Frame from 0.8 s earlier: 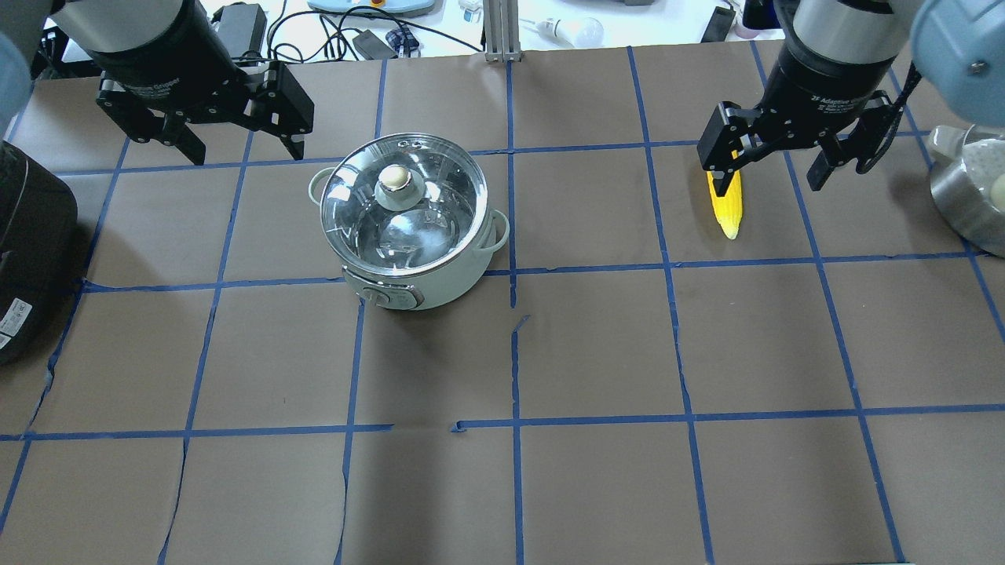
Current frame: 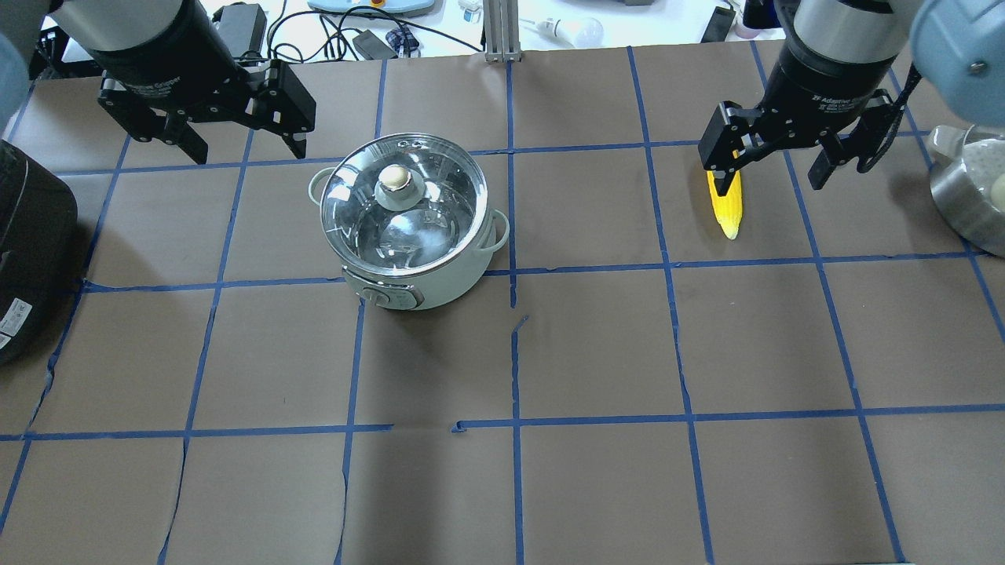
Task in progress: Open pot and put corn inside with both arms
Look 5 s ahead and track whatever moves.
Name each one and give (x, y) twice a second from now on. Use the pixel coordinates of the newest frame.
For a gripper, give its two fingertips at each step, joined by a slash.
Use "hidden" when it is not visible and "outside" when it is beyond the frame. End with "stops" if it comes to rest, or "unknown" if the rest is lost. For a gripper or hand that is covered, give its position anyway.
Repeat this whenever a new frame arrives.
glass pot lid: (404, 202) (404, 202) (404, 202) (404, 202) (404, 202) (404, 202) (404, 202) (404, 202) (404, 202) (401, 201) (368, 179)
robot's left gripper: (210, 157)/(300, 151) (212, 158)/(301, 152) (213, 159)/(302, 153) (236, 145)/(321, 137) (307, 139)/(382, 130) (351, 155)/(417, 147) (365, 166)/(427, 158) (369, 179)/(429, 172) (373, 185)/(426, 178) (383, 186)/(418, 181) (373, 166)/(407, 161)
robot's right gripper: (723, 189)/(809, 183) (722, 190)/(809, 184) (722, 189)/(808, 184) (723, 191)/(809, 185) (724, 190)/(811, 184) (725, 190)/(812, 184) (726, 187)/(813, 180) (732, 176)/(818, 173) (755, 156)/(830, 161) (726, 152)/(787, 155) (700, 163)/(753, 166)

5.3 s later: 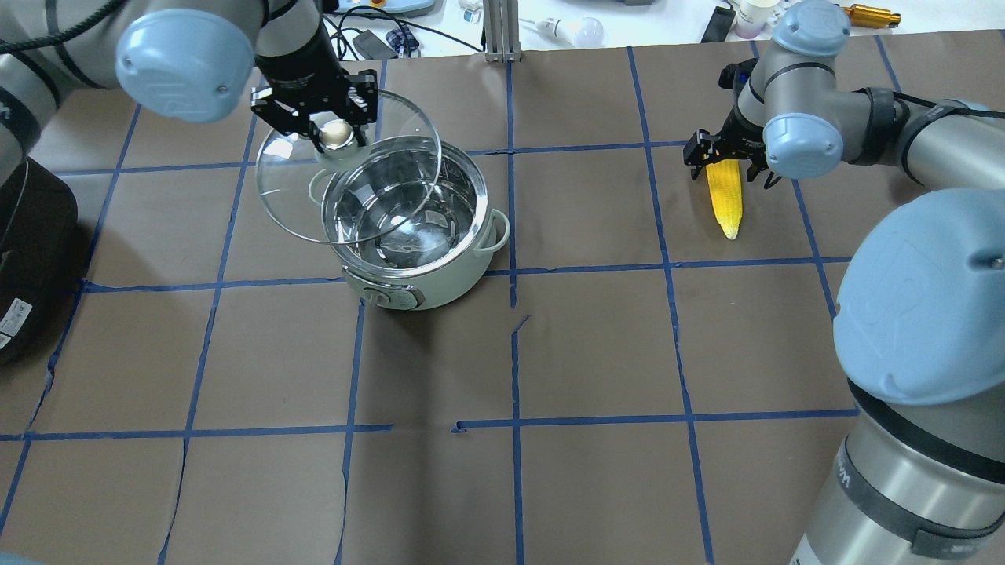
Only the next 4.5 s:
glass pot lid: (349, 166) (229, 174) (190, 213) (197, 243) (206, 255) (209, 259) stops
yellow corn cob: (724, 187) (723, 183) (675, 157) (542, 132) (442, 160) (404, 193) (408, 205) (411, 217) stops
robot's left gripper: (326, 147)/(361, 141) (204, 155)/(239, 148) (162, 200)/(193, 197) (177, 230)/(205, 227) (186, 242)/(214, 239) (188, 246)/(217, 243) (173, 238)/(225, 233) (172, 197)/(231, 191) (204, 122)/(280, 118) (205, 128)/(290, 125)
robot's right gripper: (698, 174)/(750, 177) (707, 184)/(747, 185) (678, 147)/(704, 147) (527, 113)/(552, 113) (424, 149)/(447, 150) (395, 173)/(423, 174) (376, 166)/(438, 166) (439, 149)/(504, 146) (603, 117)/(679, 119) (712, 140)/(796, 137)

